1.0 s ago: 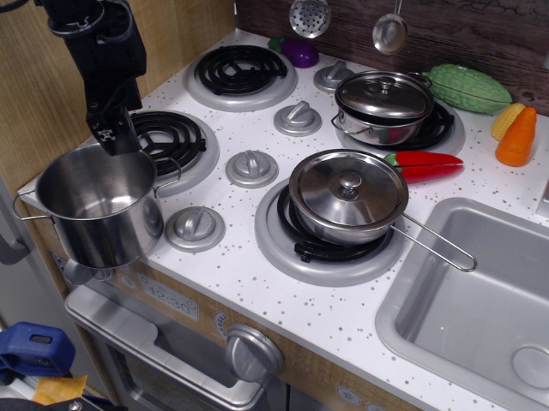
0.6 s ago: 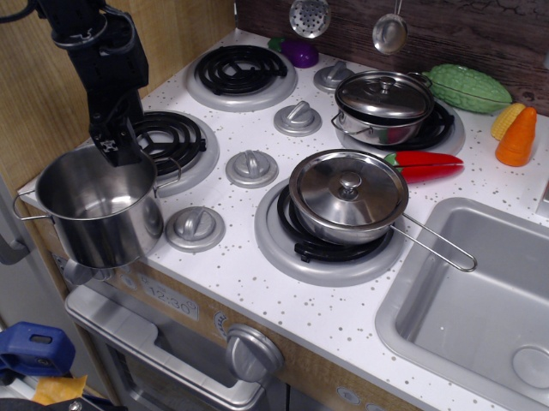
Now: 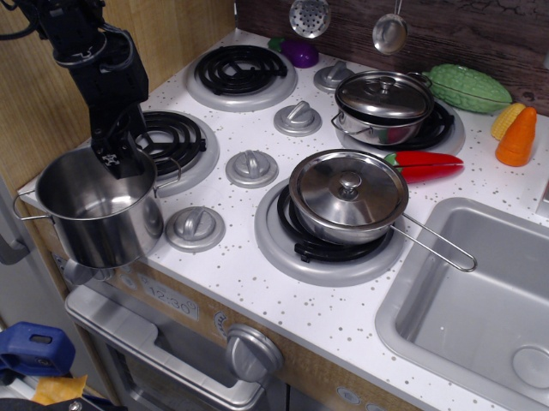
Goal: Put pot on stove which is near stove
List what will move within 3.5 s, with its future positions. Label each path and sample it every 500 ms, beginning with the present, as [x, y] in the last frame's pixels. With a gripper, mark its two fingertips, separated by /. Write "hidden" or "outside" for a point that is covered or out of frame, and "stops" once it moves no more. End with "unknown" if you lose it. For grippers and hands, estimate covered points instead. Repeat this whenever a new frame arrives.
open steel pot with two handles: [100, 205] [101, 203] [106, 190] [111, 177] [115, 153] [121, 129] [127, 115] [132, 104]
black robot gripper: [130, 176]/[134, 154] [130, 172]/[133, 164] [127, 156]/[130, 148] [124, 140]/[127, 132] [124, 115]/[127, 107] [130, 92]/[133, 84] [138, 79]/[139, 72] [143, 69]/[144, 62]

